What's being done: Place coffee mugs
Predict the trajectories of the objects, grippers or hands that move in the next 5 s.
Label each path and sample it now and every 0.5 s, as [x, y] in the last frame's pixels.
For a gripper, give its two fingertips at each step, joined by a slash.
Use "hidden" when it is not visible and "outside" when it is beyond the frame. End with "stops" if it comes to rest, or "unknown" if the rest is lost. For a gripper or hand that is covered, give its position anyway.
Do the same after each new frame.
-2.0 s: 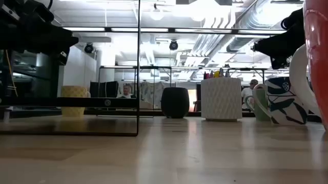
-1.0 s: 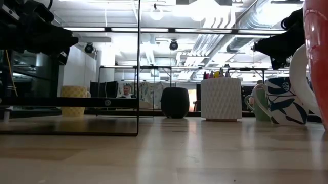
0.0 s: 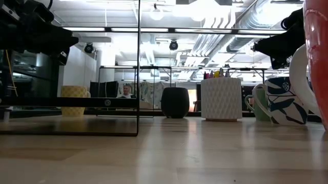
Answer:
robot's left gripper: [76, 33]/[71, 27] [76, 33]/[70, 27] [76, 33]/[71, 27] [76, 33]/[70, 27] [76, 33]/[70, 27] [76, 33]/[71, 27] [76, 31]/[71, 25] [76, 29]/[71, 22] [82, 34]/[79, 29] stops

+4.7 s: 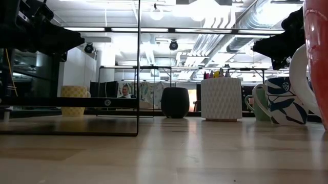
green mug: [262, 105] [262, 105] [262, 105] [262, 105] [262, 105] [262, 105] [262, 105] [262, 105] [261, 104] [260, 104] [249, 66]
robot's right gripper: [255, 46]/[253, 49] [255, 31]/[253, 34] [245, 21]/[245, 23] [263, 48]/[265, 48] [260, 66]/[262, 66] [262, 85]/[266, 84] [263, 90]/[267, 89] [262, 100]/[266, 98] [263, 103]/[265, 102] [263, 100]/[263, 100] [259, 61]/[259, 61]

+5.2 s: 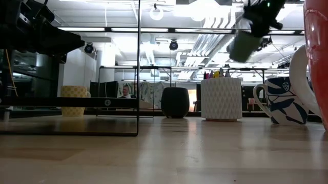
green mug: [244, 47] [209, 17] [175, 20] [157, 43] [146, 66] [138, 66] [135, 66] [134, 71] [133, 77] stops
robot's right gripper: [247, 43]/[247, 43] [210, 20]/[210, 20] [175, 25]/[175, 25] [156, 48]/[156, 48] [145, 69]/[145, 69] [136, 66]/[136, 66] [135, 68]/[135, 68] [135, 74]/[135, 74] [134, 74]/[135, 75] [132, 71]/[133, 72] [130, 34]/[130, 38]

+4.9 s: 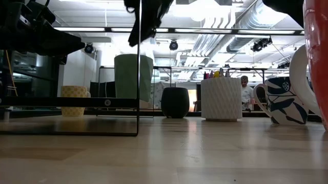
green mug: [134, 79] [134, 79] [134, 79] [134, 79] [133, 80] [132, 82] [131, 84] stops
robot's left gripper: [83, 39]/[79, 35] [84, 44]/[80, 40] stops
robot's right gripper: [129, 41]/[129, 44] [135, 34]/[133, 39] [135, 52]/[135, 57] [136, 56]/[136, 58] [137, 60]/[137, 61] [136, 66]/[136, 66] [129, 59]/[129, 60] [120, 57]/[120, 57] [121, 74]/[121, 74] [127, 78]/[127, 78] [128, 79]/[128, 79]

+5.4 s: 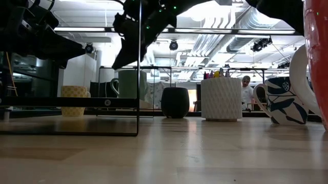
green mug: [131, 87] [131, 87] [134, 87] [137, 88] [139, 88] stops
robot's left gripper: [84, 45]/[80, 41] [84, 45]/[80, 41] [84, 45]/[80, 41] [84, 45]/[80, 41] [84, 45]/[80, 41] [84, 45]/[80, 41] [85, 47]/[82, 43] [85, 47]/[82, 43] [87, 49]/[86, 45] [72, 39]/[75, 38] [75, 51]/[79, 51]
robot's right gripper: [112, 68]/[112, 68] [115, 69]/[115, 69] [122, 73]/[122, 73] [126, 75]/[126, 75] [126, 75]/[126, 75] [114, 62]/[114, 62] [165, 48]/[165, 48] [225, 51]/[225, 51] [231, 26]/[231, 26] [238, 30]/[238, 30] [236, 32]/[236, 32]

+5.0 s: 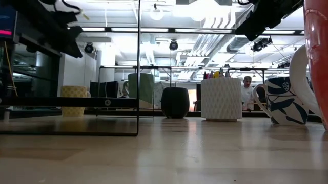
yellow checkered mug: [75, 101] [75, 101] [72, 101] [69, 101] [78, 94] [88, 86] [97, 79] [104, 84] [105, 85] stops
robot's left gripper: [75, 52]/[79, 52] [72, 74]/[75, 75] [70, 84]/[75, 84] [71, 95]/[75, 96] [74, 86]/[74, 86] [88, 63]/[88, 63] [101, 71]/[101, 71] [107, 77]/[107, 77] [109, 78]/[109, 78] stops

